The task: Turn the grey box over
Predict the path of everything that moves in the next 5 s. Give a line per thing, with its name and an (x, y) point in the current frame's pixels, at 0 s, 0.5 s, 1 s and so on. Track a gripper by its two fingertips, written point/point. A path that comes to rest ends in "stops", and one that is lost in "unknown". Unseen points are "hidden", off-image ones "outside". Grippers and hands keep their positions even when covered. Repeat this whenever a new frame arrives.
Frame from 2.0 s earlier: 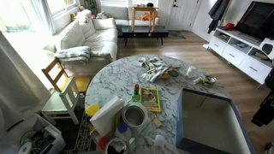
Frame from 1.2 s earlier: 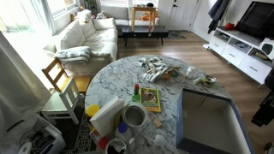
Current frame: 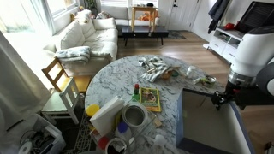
grey box: (210, 126) (210, 126) (209, 126) (207, 125) (213, 122) (220, 115) (222, 106) (223, 100) (224, 99) stops
gripper: (239, 108)/(218, 109) (245, 113)/(224, 115) (242, 121)/(225, 122) (234, 124)/(229, 124) (237, 119)/(236, 119) (246, 101)/(244, 101) (243, 85)/(242, 85) (240, 73)/(238, 74) (237, 72)/(235, 73) (239, 70)/(237, 72) (248, 70)/(235, 79)

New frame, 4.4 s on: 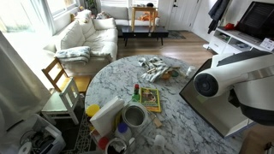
gripper: (238, 71)/(237, 72) (246, 69)/(235, 77) (252, 72)/(234, 85) (252, 78)/(233, 91) (242, 82)/(222, 92) (237, 70)/(215, 79) (239, 66)/(216, 75) (241, 60)/(223, 69) (239, 69)/(225, 75) (238, 75)/(228, 78) (240, 76)/(229, 79)

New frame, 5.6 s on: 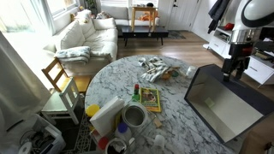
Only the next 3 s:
grey box: (227, 101) (225, 101) (222, 101) (214, 104) (205, 111) (196, 119) (188, 125)
gripper: (238, 78)/(227, 81) (234, 81)/(223, 82) (228, 82)/(217, 84) (222, 85)/(208, 88) (219, 88)/(203, 91) (218, 83)/(199, 85) (219, 60)/(201, 59)

